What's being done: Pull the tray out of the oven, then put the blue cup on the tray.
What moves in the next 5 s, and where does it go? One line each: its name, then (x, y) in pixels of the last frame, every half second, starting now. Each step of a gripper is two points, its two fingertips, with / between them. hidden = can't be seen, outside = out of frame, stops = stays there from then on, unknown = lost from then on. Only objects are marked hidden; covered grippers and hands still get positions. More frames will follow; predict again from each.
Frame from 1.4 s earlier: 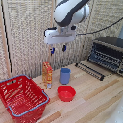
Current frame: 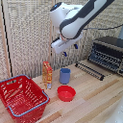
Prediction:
dark metal oven tray: (110, 56) (110, 56) (110, 56) (110, 56) (110, 56) (110, 56) (110, 56) (110, 56) (110, 56) (109, 56) (107, 57)
gripper: (77, 48)/(67, 54) (86, 48)/(77, 55) (91, 48)/(83, 55) (97, 48)/(89, 55) (103, 49)/(95, 56) (109, 49)/(101, 56) (109, 53)/(102, 59) (110, 56)/(103, 62) (109, 56)/(104, 60) (108, 57)/(107, 57) (104, 58)/(103, 58)

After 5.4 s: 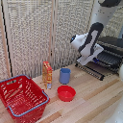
dark metal oven tray: (106, 57) (103, 59) stops
gripper: (99, 60)/(98, 61) (96, 63)/(95, 63) (96, 60)/(91, 63) (97, 50)/(89, 57) (95, 47)/(86, 53) (87, 50)/(78, 54) (79, 52)/(69, 54) (78, 55)/(67, 56) (81, 58)/(70, 60) (78, 63)/(68, 65) (77, 68)/(67, 69)

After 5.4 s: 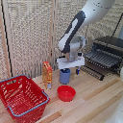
blue cup: (65, 76) (65, 76) (66, 70) (67, 64) (69, 54) (77, 45) (84, 43) (91, 45) (98, 48) (101, 51) (101, 53)
gripper: (79, 73)/(69, 75) (77, 73)/(70, 74) (73, 72)/(73, 72) (73, 65)/(72, 65) (76, 52)/(75, 52) (84, 43)/(83, 43) (91, 41)/(91, 41) (98, 43)/(97, 42) (106, 47)/(105, 47) (108, 50)/(108, 50) (108, 53)/(107, 53)

